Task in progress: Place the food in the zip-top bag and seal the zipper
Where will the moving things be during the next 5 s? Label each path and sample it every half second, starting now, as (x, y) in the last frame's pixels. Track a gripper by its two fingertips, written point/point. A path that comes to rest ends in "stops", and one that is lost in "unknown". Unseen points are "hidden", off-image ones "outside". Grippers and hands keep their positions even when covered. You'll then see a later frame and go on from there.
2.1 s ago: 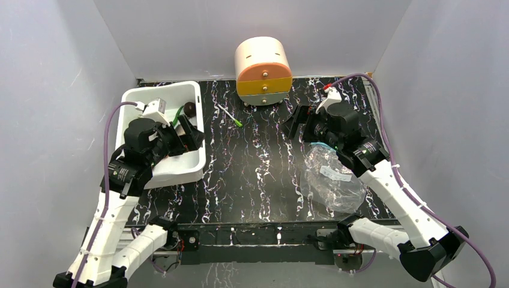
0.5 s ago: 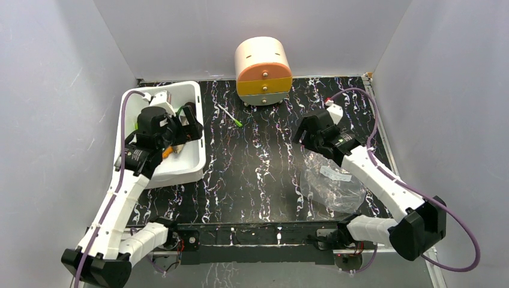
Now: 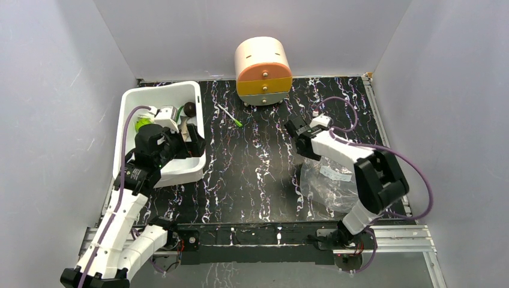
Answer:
clear zip-top bag with blue zipper: (332, 177) (332, 177) (331, 177) (323, 169) (290, 156) (265, 156) (260, 161) (259, 161) (260, 161) (243, 133) (251, 136)
robot's left gripper: (184, 141)/(206, 141) (183, 142)/(205, 142) (186, 143)/(207, 144) (193, 147)/(211, 147) (210, 143)/(221, 137) (224, 151)/(232, 141) (229, 146)/(235, 135) (235, 145)/(238, 138) (239, 142)/(239, 142) (240, 121)/(240, 121) (253, 135)/(253, 135)
robot's right gripper: (310, 153)/(316, 155) (315, 146)/(319, 148) (316, 149)/(316, 149) (298, 140)/(298, 140) (264, 143)/(264, 143) (254, 156)/(254, 156) (249, 164)/(249, 164) (248, 165)/(248, 165) (248, 162)/(252, 156) (251, 128)/(264, 126) (251, 129)/(263, 131)

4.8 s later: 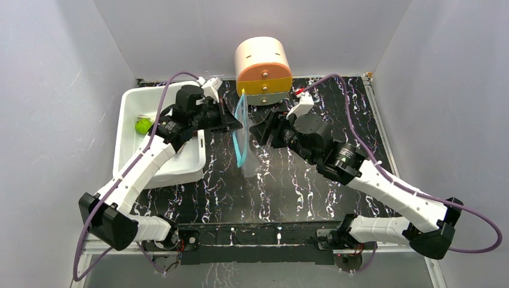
clear zip-top bag with blue zipper: (247, 136) (256, 137) (266, 138) (275, 139) (285, 139) (293, 140) (299, 139) (302, 140) (297, 143) stops
robot's left gripper: (243, 126)/(243, 126) (253, 135)/(253, 135) (250, 132)/(250, 132) (244, 126)/(244, 126) (247, 132)/(261, 130) (224, 128)/(247, 126) (185, 117)/(202, 110) (182, 127)/(192, 119) (187, 126)/(193, 122) stops
robot's right gripper: (252, 128)/(266, 128) (252, 132)/(264, 133) (281, 127)/(281, 127) (286, 129)/(286, 129) (281, 125)/(281, 125) (294, 126)/(294, 126) (303, 125)/(303, 125) (295, 122)/(295, 122) (281, 128)/(281, 128) stops

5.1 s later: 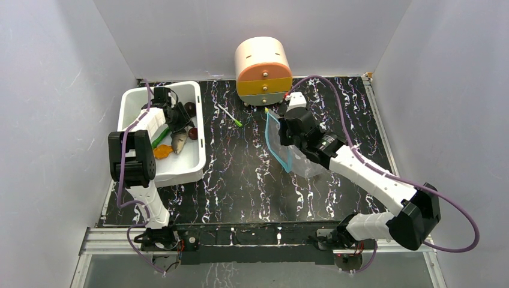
clear zip-top bag with blue zipper: (295, 146) (295, 147) (294, 149) (290, 150) (290, 150) (290, 151) (280, 149) (273, 147) (268, 146) (267, 146) (268, 142)
small dark red fruit: (193, 134) (192, 131) (192, 132) (192, 132) (192, 132) (186, 125) (189, 120) (204, 120) (229, 126) (242, 132) (262, 142)
robot's left gripper: (187, 131)/(194, 126) (186, 134)/(194, 130) (188, 128)/(197, 123) (190, 133)/(197, 129) (192, 134)/(195, 132) (182, 124)/(186, 122) (180, 121)/(185, 119) (206, 121)/(208, 119) (230, 131)/(232, 130) (237, 129)/(238, 127) (241, 131)/(243, 129)
robot's right gripper: (280, 132)/(280, 132) (281, 133)/(281, 133) (280, 136)/(280, 136) (277, 138)/(277, 138) (276, 138)/(276, 138) (275, 139)/(275, 139) (264, 136)/(264, 136) (257, 133)/(257, 133) (253, 132)/(253, 132) (251, 131)/(251, 131) (253, 127)/(253, 127)

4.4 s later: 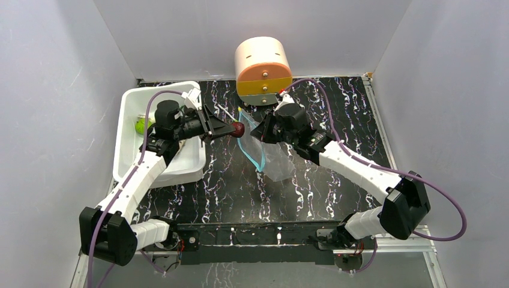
clear zip-top bag with blue zipper: (266, 146) (267, 143) (268, 140) (269, 138) (257, 141) (263, 141) (261, 143) (267, 135) (281, 136) (290, 133) (286, 140)
small dark red fruit: (237, 130) (257, 139) (277, 149) (290, 157) (250, 170) (275, 168) (274, 167) (276, 158) (285, 159) (293, 155) (290, 162)
robot's left gripper: (233, 131)/(235, 130) (240, 130)/(241, 129) (241, 134)/(243, 132) (236, 133)/(245, 128) (234, 141)/(245, 134) (240, 137)/(248, 131) (240, 134)/(249, 131) (245, 128)/(245, 128) (250, 130)/(250, 130) (232, 127)/(249, 123) (197, 121)/(218, 116)
robot's right gripper: (252, 132)/(252, 132) (251, 130)/(251, 130) (253, 126)/(253, 126) (259, 122)/(259, 122) (265, 122)/(265, 122) (263, 123)/(263, 123) (255, 131)/(255, 131) (278, 121)/(278, 121) (290, 119)/(290, 119) (294, 123)/(294, 123) (293, 121)/(293, 121)

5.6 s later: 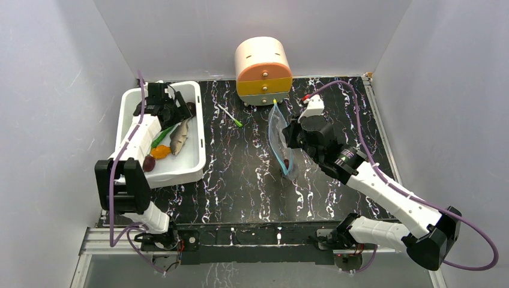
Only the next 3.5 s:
robot's left gripper: (172, 124)/(188, 116) (178, 117)/(189, 109) (183, 115)/(193, 107) (186, 115)/(195, 106) (188, 113)/(195, 106) (187, 116)/(194, 109) (176, 107)/(184, 100) (181, 123)/(190, 116)
robot's right gripper: (284, 130)/(284, 130) (284, 127)/(284, 127) (284, 126)/(284, 126) (285, 126)/(285, 126) (281, 129)/(281, 129) (281, 129)/(281, 129) (279, 129)/(279, 129) (271, 132)/(271, 132)

